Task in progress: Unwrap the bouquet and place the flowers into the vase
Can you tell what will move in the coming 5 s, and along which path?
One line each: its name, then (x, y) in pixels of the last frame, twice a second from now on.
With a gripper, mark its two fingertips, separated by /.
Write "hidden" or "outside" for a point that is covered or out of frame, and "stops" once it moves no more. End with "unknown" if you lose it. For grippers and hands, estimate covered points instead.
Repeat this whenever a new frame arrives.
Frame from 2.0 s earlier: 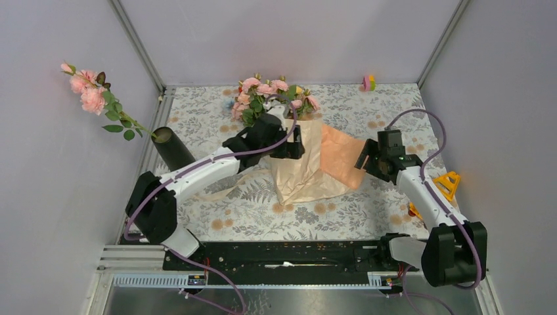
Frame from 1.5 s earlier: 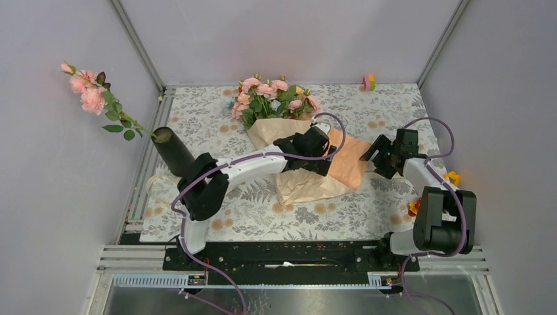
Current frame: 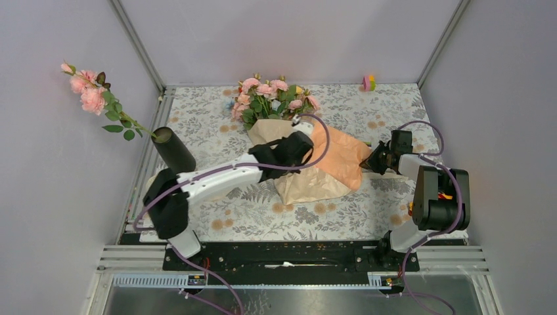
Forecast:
orange wrapping paper: (310, 159) (309, 161) (298, 160) (303, 161) (296, 161) (293, 160) (288, 162) (283, 164) (280, 166) stops
robot's left gripper: (293, 160)/(294, 160) (255, 175)/(256, 175) (229, 187)/(245, 187) (240, 160)/(262, 161) (290, 171)/(307, 175) (279, 184)/(298, 188) (263, 194)/(283, 197) (252, 199)/(273, 200) (232, 210)/(255, 210) (228, 198)/(252, 194) (244, 164)/(264, 159)
robot's right gripper: (361, 164)/(361, 164) (361, 165)/(361, 165) (361, 161)/(366, 166) (371, 148)/(383, 156) (321, 165)/(330, 168) (306, 183)/(314, 185) (307, 187)/(316, 190) (314, 182)/(323, 186) (319, 179)/(327, 184) (324, 180)/(335, 185) (332, 156)/(349, 162)

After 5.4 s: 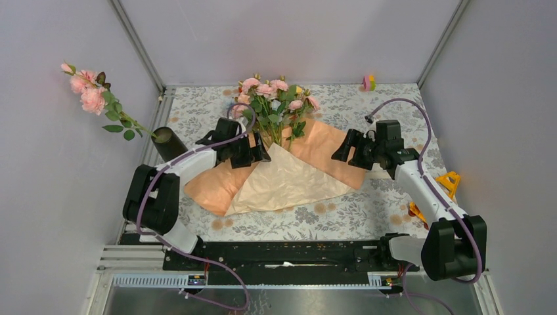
orange wrapping paper: (278, 168) (280, 168) (281, 167) (283, 169) (286, 178) (288, 186) (289, 188) (290, 189) (289, 189) (290, 187) (291, 183)
robot's left gripper: (251, 164)/(270, 159) (258, 175)/(275, 169) (268, 181)/(283, 180) (274, 199)/(286, 202) (274, 213)/(285, 220) (275, 196)/(287, 206) (263, 189)/(283, 189) (259, 183)/(280, 180) (260, 184)/(280, 180) (260, 181)/(280, 176) (267, 173)/(285, 166)
robot's right gripper: (332, 157)/(348, 162) (329, 156)/(344, 161) (327, 153)/(342, 158) (313, 146)/(327, 148) (287, 177)/(302, 176) (295, 220)/(310, 218) (301, 217)/(320, 215) (342, 173)/(361, 183) (356, 172)/(368, 182) (360, 177)/(361, 177) (360, 168)/(360, 168)

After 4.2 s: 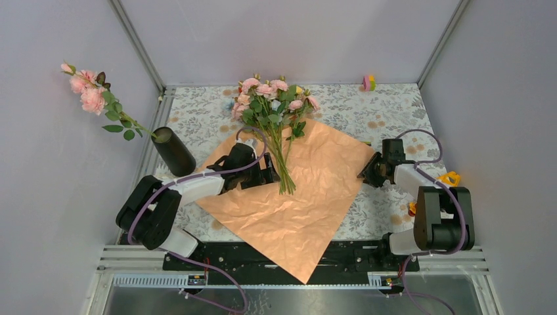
orange wrapping paper: (289, 189) (290, 185) (293, 180) stops
robot's left gripper: (260, 183)/(279, 178) (263, 178)/(282, 172) (270, 169)/(288, 161) (274, 163)/(291, 156) (262, 159)/(282, 153) (245, 149)/(264, 142) (236, 168)/(254, 157) (234, 162)/(251, 151) (230, 140)/(250, 136) (217, 138)/(239, 138) (216, 138)/(237, 137)
robot's right gripper: (359, 176)/(364, 180) (360, 173)/(360, 173) (360, 161)/(360, 161) (363, 151)/(363, 151) (367, 144)/(378, 152) (359, 143)/(373, 152) (354, 150)/(366, 157) (359, 147)/(372, 156) (304, 145)/(317, 145) (278, 151)/(287, 150) (281, 151)/(287, 150)

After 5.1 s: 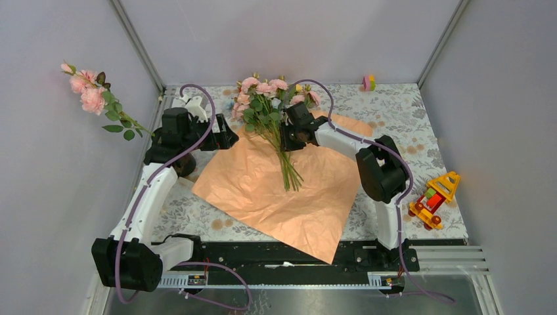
pink rose stem: (265, 111) (265, 111) (266, 111) (279, 101) (292, 80) (270, 65) (240, 74) (236, 78) (233, 77) (191, 56) (129, 39)
robot's left gripper: (216, 138)/(237, 137) (216, 138)/(237, 137) (215, 138)/(236, 137) (214, 138)/(235, 136) (219, 134)/(238, 130) (250, 117)/(260, 118) (261, 115)/(266, 116) (263, 115)/(263, 115) (261, 120)/(262, 120) (210, 95)/(211, 96) (154, 72)/(155, 72)
robot's right gripper: (281, 151)/(287, 150) (282, 151)/(285, 151) (284, 151)/(284, 151) (297, 141)/(297, 141) (310, 126)/(310, 126) (282, 128)/(282, 128) (264, 144)/(264, 144) (263, 145)/(263, 145) (259, 151)/(270, 140) (285, 138)/(304, 124) (334, 120)/(355, 119)

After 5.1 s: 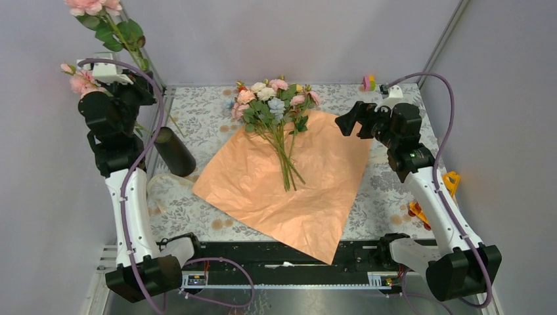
pink rose stem: (122, 38) (87, 42) (93, 53) (99, 69) (104, 83) (111, 91) (116, 95) (120, 96) (123, 93) stops
robot's left gripper: (148, 70)/(149, 70) (116, 69)/(118, 69) (125, 82)/(126, 82) (137, 101)/(138, 101) (142, 115)/(143, 114) (145, 123)/(149, 121) (144, 128)/(154, 123) (144, 132)/(156, 124) (140, 138)/(154, 125) (192, 135)/(212, 127) (238, 137)/(256, 138)
robot's right gripper: (336, 119)/(357, 119) (339, 118)/(358, 120) (336, 118)/(353, 120) (335, 121)/(352, 123) (335, 121)/(351, 123) (334, 121)/(350, 122) (334, 121)/(349, 122) (333, 120)/(349, 121) (333, 120)/(349, 122) (328, 125)/(342, 128) (291, 157)/(306, 154)

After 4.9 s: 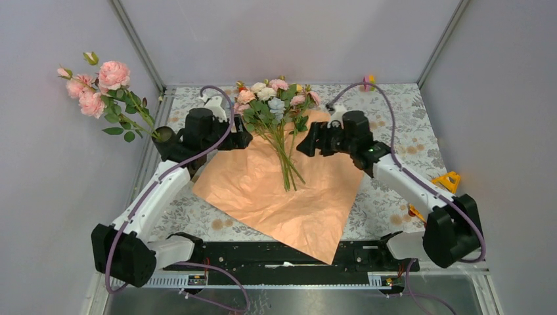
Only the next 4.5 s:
peach rose stem: (263, 120) (263, 120) (263, 120) (263, 120) (263, 118) (247, 105) (237, 97) (230, 92) stops
robot's left gripper: (232, 137)/(251, 136) (241, 134)/(259, 137) (242, 133)/(259, 136) (242, 134)/(259, 137) (240, 132)/(258, 135) (234, 126)/(248, 120) (245, 116)/(251, 107) (248, 110)/(251, 104) stops
robot's right gripper: (298, 147)/(314, 145) (292, 167)/(304, 165) (292, 169)/(299, 168) (292, 168)/(294, 168) (290, 167)/(290, 167) (283, 146)/(284, 146) (282, 137)/(283, 137) (279, 138)/(279, 138) (279, 142)/(279, 142) (278, 146)/(282, 144)

